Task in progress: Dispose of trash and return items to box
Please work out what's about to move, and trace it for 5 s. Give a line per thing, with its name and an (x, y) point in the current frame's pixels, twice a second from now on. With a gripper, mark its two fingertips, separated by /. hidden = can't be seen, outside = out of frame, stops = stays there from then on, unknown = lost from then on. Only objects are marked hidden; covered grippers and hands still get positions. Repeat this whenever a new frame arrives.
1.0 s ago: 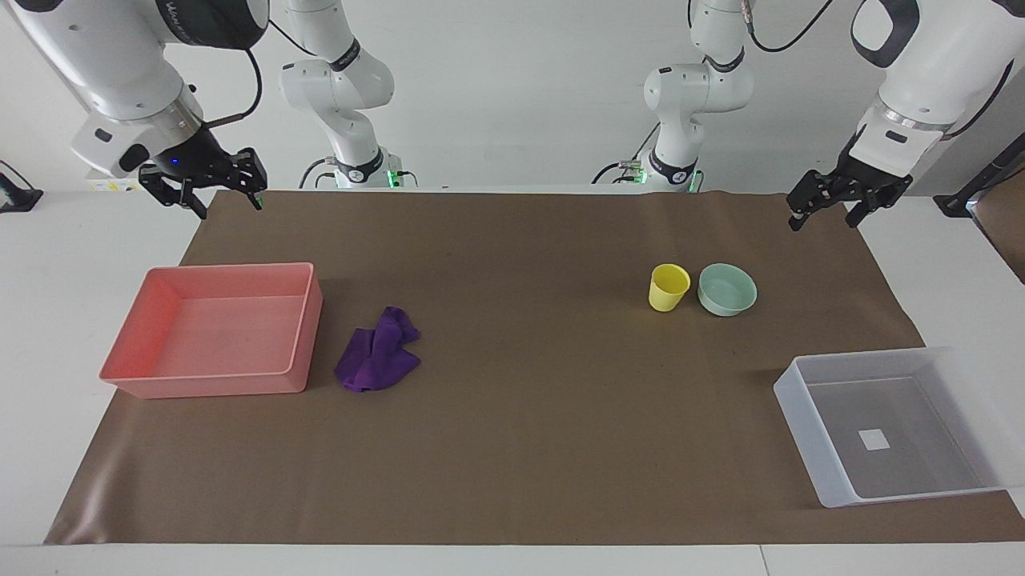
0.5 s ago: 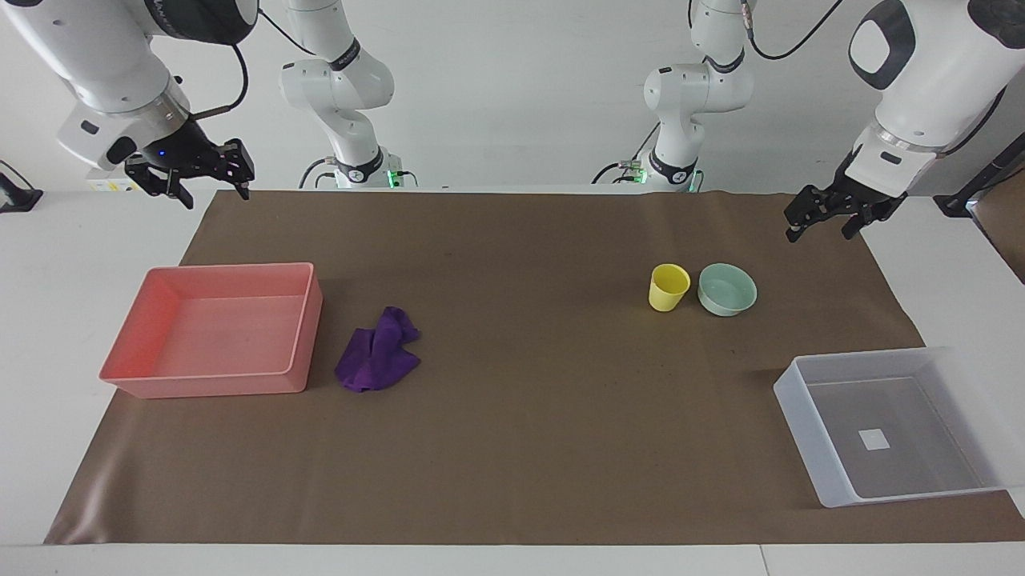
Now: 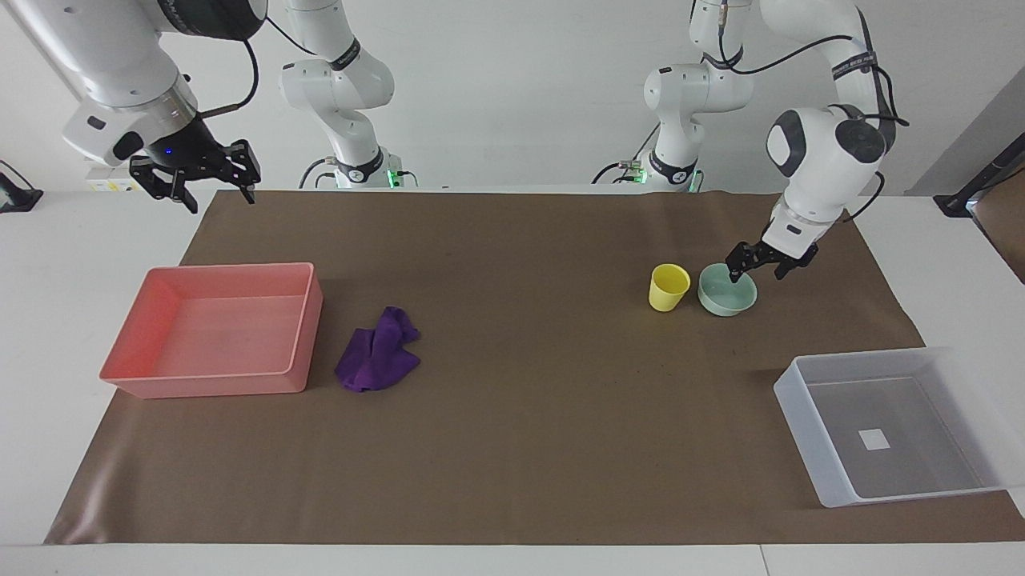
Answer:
purple cloth: (378, 352) (378, 352) (378, 352) (378, 352) (376, 350) (369, 339) (316, 305) (220, 288) (223, 323) (223, 344) (228, 345)
green bowl: (727, 290) (727, 290) (738, 293) (799, 291) (870, 389) (864, 423) (862, 434) stops
yellow cup: (668, 286) (668, 286) (668, 286) (668, 286) (668, 286) (668, 286) (668, 286) (668, 286) (668, 286) (674, 290) (777, 290)
robot's left gripper: (734, 282)/(776, 278) (736, 305)/(760, 302) (749, 298)/(751, 298) (827, 281)/(829, 281) (889, 395)/(890, 395) (878, 427)/(885, 424) (875, 348)/(915, 336) (698, 276)/(741, 270) (670, 277)/(707, 273) (685, 293)/(690, 293) (783, 286)/(784, 285)
robot's right gripper: (198, 208)/(250, 200) (253, 253)/(302, 243) (299, 301)/(344, 291) (344, 348)/(382, 339) (358, 359)/(379, 354) (367, 349)/(372, 348) (308, 296)/(314, 295) (203, 285)/(210, 284) (206, 323)/(212, 323) (186, 333)/(209, 332) (178, 318)/(224, 314)

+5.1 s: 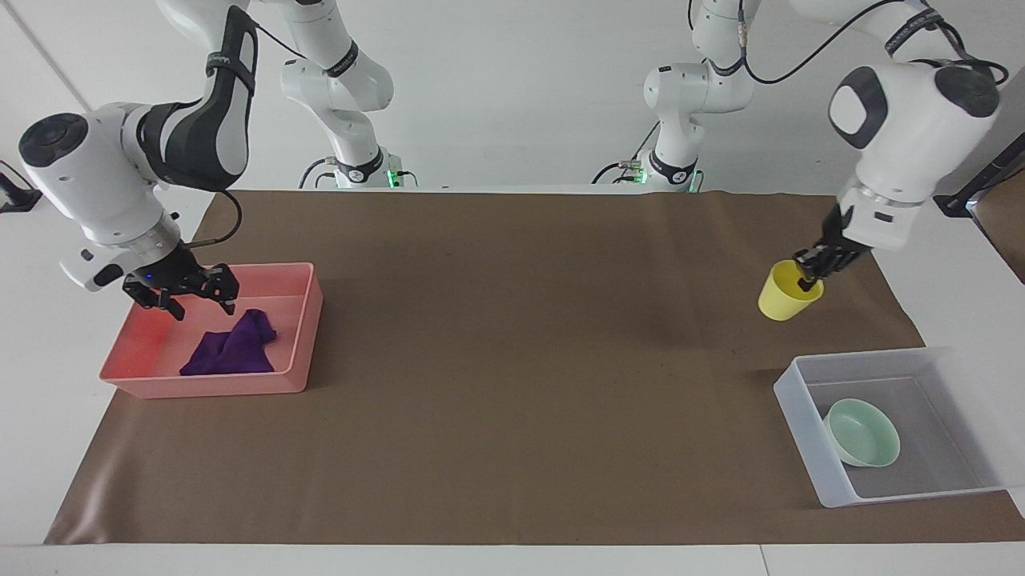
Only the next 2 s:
yellow cup: (788, 290) (911, 375) (878, 422) stops
robot's left gripper: (805, 288)/(806, 287) (927, 369)/(928, 368) (896, 410)/(909, 404) (876, 380)/(916, 366) (797, 227)/(846, 221)
robot's right gripper: (183, 315)/(229, 310) (236, 276)/(283, 270) (227, 237)/(277, 232) (222, 211)/(276, 205) (228, 206)/(286, 199)

